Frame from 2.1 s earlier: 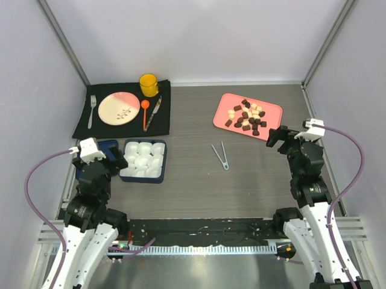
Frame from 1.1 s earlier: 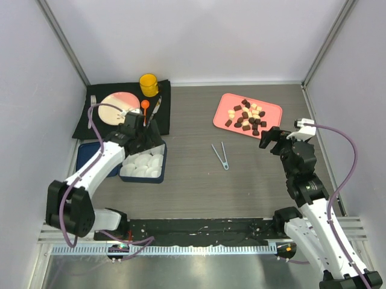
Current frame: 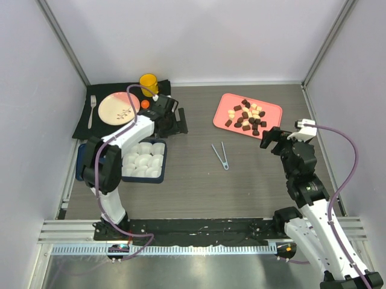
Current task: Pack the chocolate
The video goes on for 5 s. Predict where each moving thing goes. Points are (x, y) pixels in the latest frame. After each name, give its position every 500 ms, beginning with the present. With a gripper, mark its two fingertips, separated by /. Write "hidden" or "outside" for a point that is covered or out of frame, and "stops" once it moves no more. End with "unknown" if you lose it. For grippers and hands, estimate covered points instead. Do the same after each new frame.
blue box with white paper cups: (144, 161) (144, 160) (145, 159) (154, 154) (160, 152) stops
pink tray of chocolates: (248, 117) (248, 117) (248, 117) (248, 117) (248, 117) (248, 117) (248, 117) (244, 121) (238, 127) (227, 136) (227, 137)
robot's left gripper: (167, 136)/(186, 131) (158, 138)/(178, 133) (162, 142)/(182, 138) (175, 135)/(195, 132) (183, 129)/(203, 126) (150, 126)/(173, 126) (124, 138)/(148, 139) (121, 137)/(145, 139) (123, 137)/(146, 139) stops
robot's right gripper: (265, 131)/(287, 135) (263, 131)/(286, 135) (263, 132)/(285, 135) (263, 132)/(286, 135) (258, 134)/(281, 135) (239, 135)/(259, 135) (231, 130)/(248, 128) (229, 135)/(246, 133) (207, 144)/(223, 141) (193, 149)/(209, 145) (201, 155)/(210, 151)

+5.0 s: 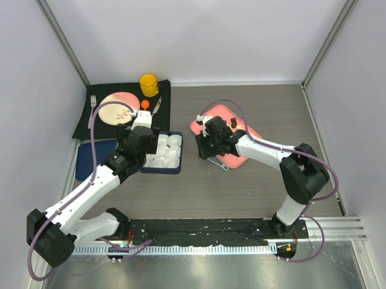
light blue tongs: (215, 160) (215, 161) (210, 160) (201, 158) (193, 152) (191, 151) (188, 149) (186, 144) (189, 138) (189, 135) (191, 135)
robot's left gripper: (125, 138)/(148, 140) (126, 138)/(150, 141) (130, 141)/(153, 142) (145, 144)/(167, 140) (166, 142)/(183, 137) (177, 141)/(189, 137) (183, 138)/(185, 137) (176, 133)/(177, 132) (179, 131)/(180, 129) (180, 128)/(181, 126) (181, 127)/(182, 125)
robot's right gripper: (201, 155)/(210, 151) (211, 164)/(217, 160) (211, 167)/(211, 167) (201, 159)/(201, 159) (192, 154)/(192, 154) (188, 154)/(188, 154) (186, 154)/(188, 153) (184, 143)/(198, 136) (184, 143)/(197, 135) (183, 143)/(194, 135) (186, 140)/(190, 137)

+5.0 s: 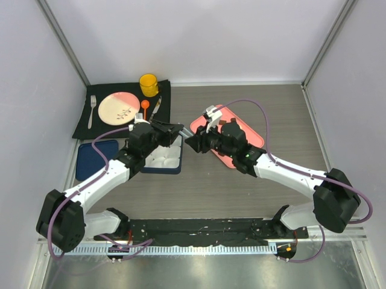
light blue tongs: (191, 135) (188, 135) (206, 135) (225, 135) (228, 139) (225, 142) (222, 141) (221, 141) (219, 141) stops
robot's left gripper: (181, 127)/(182, 125) (167, 137)/(176, 124) (123, 135)/(145, 129) (116, 139)/(140, 136) stops
robot's right gripper: (186, 140)/(190, 137) (188, 140)/(191, 138) (210, 153)/(213, 151) (230, 140)/(233, 139) (228, 146)/(231, 144) (224, 149)/(227, 147) (222, 147)/(225, 145) (220, 146)/(225, 143) stops

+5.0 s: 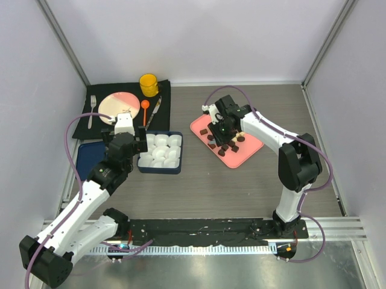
light blue tongs: (218, 140) (218, 142) (212, 141) (189, 138) (160, 149) (151, 159) (151, 159) (152, 161) (154, 151) (171, 140) (210, 130)
brown rectangular chocolate: (212, 146) (212, 145) (206, 142) (182, 136) (153, 149) (144, 159) (145, 161) (147, 164) stops
robot's left gripper: (116, 138)/(140, 136) (116, 138)/(140, 136) (116, 138)/(140, 136) (113, 138)/(137, 135) (96, 146)/(120, 138) (96, 149)/(120, 141) (98, 148)/(122, 141) (99, 148)/(123, 141) (99, 148)/(123, 141) (103, 147)/(126, 140) (113, 145)/(136, 140)
robot's right gripper: (218, 145)/(222, 142) (219, 147)/(222, 144) (217, 147)/(220, 145) (193, 140)/(196, 136) (164, 155)/(166, 151) (156, 162)/(158, 159) (156, 163)/(158, 160) (155, 165)/(158, 159) (155, 161)/(157, 158) (168, 145)/(170, 141) (213, 136)/(216, 133)

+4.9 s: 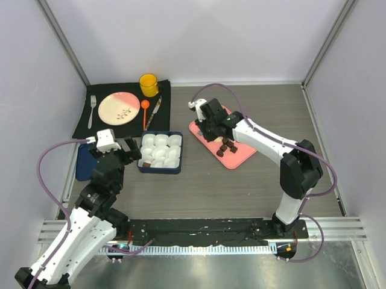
light blue tongs: (206, 131) (218, 128) (216, 134) (215, 137) (215, 138) (195, 135) (171, 153) (166, 159) (167, 161) (167, 159) (173, 147)
dark oval chocolate: hidden (209, 138) (209, 138) (209, 138) (209, 140) (186, 133) (164, 153) (159, 159) (160, 162) (161, 165) (162, 166)
robot's right gripper: (205, 137)/(208, 135) (217, 134)/(220, 132) (215, 139)/(219, 135) (214, 141)/(218, 137) (216, 142)/(219, 140) (199, 137)/(201, 134) (172, 157)/(174, 153) (170, 162)/(172, 159) (170, 165)/(173, 161) (169, 165)/(172, 160) (169, 152)/(172, 148)

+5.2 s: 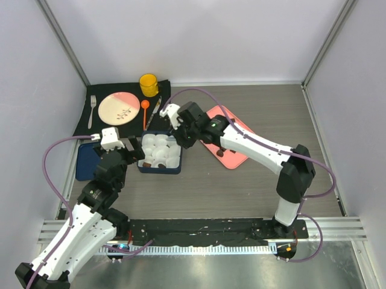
light blue tongs: (179, 139) (220, 130) (227, 136) (227, 130) (225, 131) (224, 131) (223, 132) (223, 132) (213, 133) (187, 144) (177, 154)
brown rectangular chocolate: hidden hidden hidden hidden hidden hidden hidden hidden hidden (179, 140) (171, 151)
robot's right gripper: (180, 142)/(182, 139) (219, 136)/(222, 134) (225, 141)/(229, 140) (223, 133)/(228, 133) (223, 135)/(228, 135) (222, 135)/(227, 136) (221, 136)/(227, 136) (221, 137)/(225, 137) (215, 132)/(219, 131) (186, 148)/(189, 145) (180, 160)/(183, 157)

